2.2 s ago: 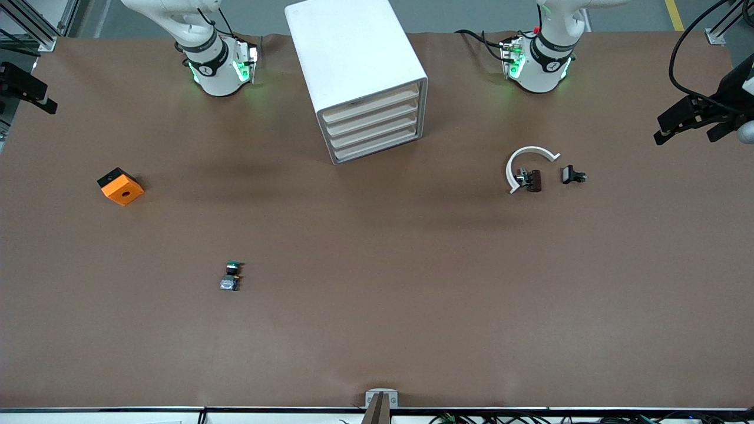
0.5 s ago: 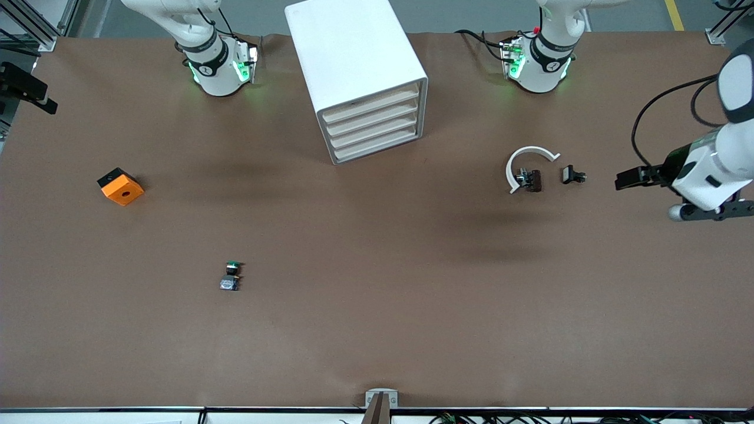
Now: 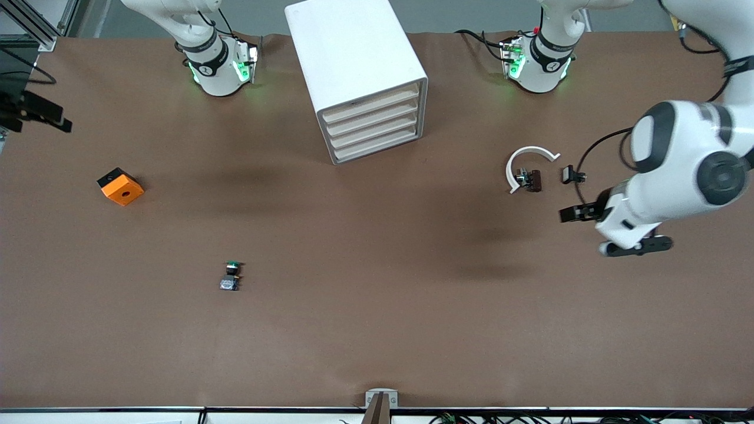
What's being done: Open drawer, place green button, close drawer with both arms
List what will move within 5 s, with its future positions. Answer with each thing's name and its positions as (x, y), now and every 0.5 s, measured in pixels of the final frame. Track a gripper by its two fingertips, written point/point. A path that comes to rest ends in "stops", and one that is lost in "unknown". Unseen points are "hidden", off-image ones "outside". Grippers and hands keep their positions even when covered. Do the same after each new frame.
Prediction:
green button: (232, 276) (232, 276) (232, 276) (232, 276) (232, 276) (232, 276) (232, 276) (232, 276) (232, 274) (241, 262) (249, 251)
robot's left gripper: (565, 218)/(602, 213) (508, 219)/(541, 204) (455, 201)/(480, 176) (427, 198)/(440, 167) (419, 174)/(429, 146) (417, 159)/(424, 134) (412, 151)/(418, 128) (405, 144)/(409, 127) (404, 140)/(405, 130) (401, 135)/(402, 126) (397, 123)/(398, 114)
robot's right gripper: (22, 127)/(69, 127) (48, 176)/(89, 178) (78, 204)/(115, 209) (138, 240)/(171, 246) (185, 269)/(216, 275) (212, 277)/(242, 282) (216, 278)/(245, 282) (222, 282)/(235, 283) (221, 281)/(234, 283) (217, 276)/(230, 281) (225, 258)/(238, 264)

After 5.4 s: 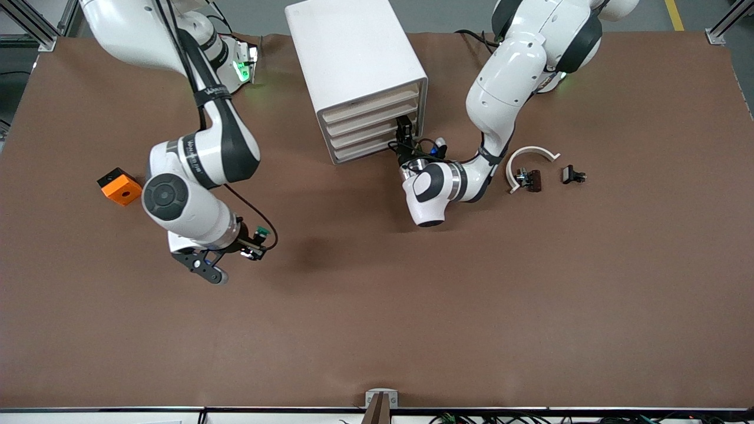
green button: (256, 243) (286, 230) (314, 217) (323, 203) (352, 178) (371, 159) (382, 151) (384, 155) (388, 158) stops
white drawer: (366, 113) (366, 113) (367, 114) (374, 129) (383, 147) stops
robot's left gripper: (396, 115)/(397, 109) (397, 112)/(397, 110) (397, 113)/(397, 111) (406, 133)/(407, 132) (417, 153)/(417, 151) (416, 167)/(417, 155) (414, 182)/(422, 158) (425, 190)/(444, 164) (431, 229)/(455, 208) (426, 251)/(453, 234) (412, 252)/(441, 239)
robot's right gripper: (246, 246)/(259, 253) (278, 232)/(290, 241) (305, 218)/(316, 227) (311, 202)/(322, 211) (339, 176)/(350, 185) (361, 157)/(371, 166) (369, 151)/(380, 160) (369, 156)/(379, 164) (373, 161)/(383, 169) (371, 157)/(386, 170) (354, 154)/(380, 174)

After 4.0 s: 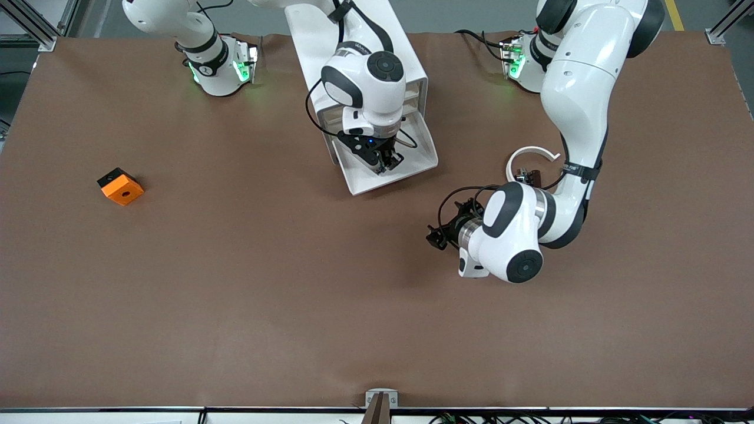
white drawer: (384, 151) (384, 151) (384, 151) (384, 151) (384, 151) (383, 149) (376, 133) (369, 119) (366, 113) stops
robot's left gripper: (431, 228)/(455, 206) (426, 251)/(453, 234) (412, 252)/(442, 239) (388, 235)/(419, 225) (380, 208)/(411, 201) (376, 189)/(406, 185) (371, 170)/(400, 164) (362, 160)/(390, 150) (357, 150)/(383, 137) (358, 150)/(383, 136) (376, 181)/(403, 167)
robot's right gripper: (373, 161)/(383, 169) (371, 157)/(386, 170) (355, 154)/(381, 174) (283, 164)/(317, 184) (172, 168)/(213, 184) (107, 170)/(149, 184) (71, 178)/(114, 186) (45, 181)/(89, 181) (32, 177)/(80, 176) (21, 158)/(69, 158) (2, 141)/(54, 140)

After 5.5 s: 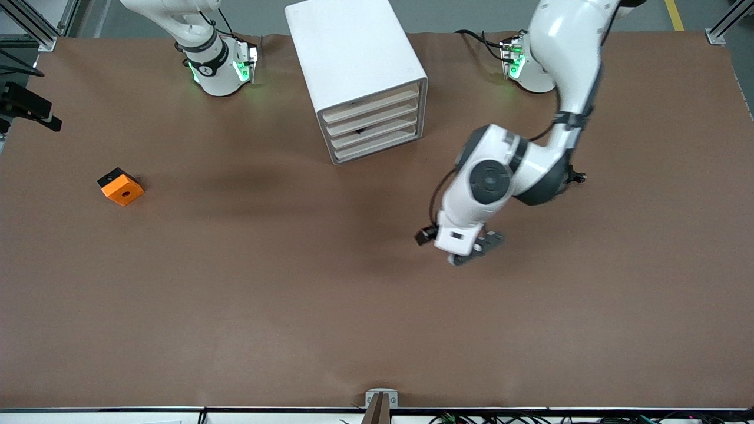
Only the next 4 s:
robot's left gripper: (424, 239)/(454, 223) (549, 206)/(589, 198) (610, 164)/(650, 163) (637, 161)/(682, 161) (656, 179)/(704, 179) (653, 168)/(702, 168) (647, 157)/(694, 157) (654, 159)/(704, 157) (653, 160)/(703, 158)

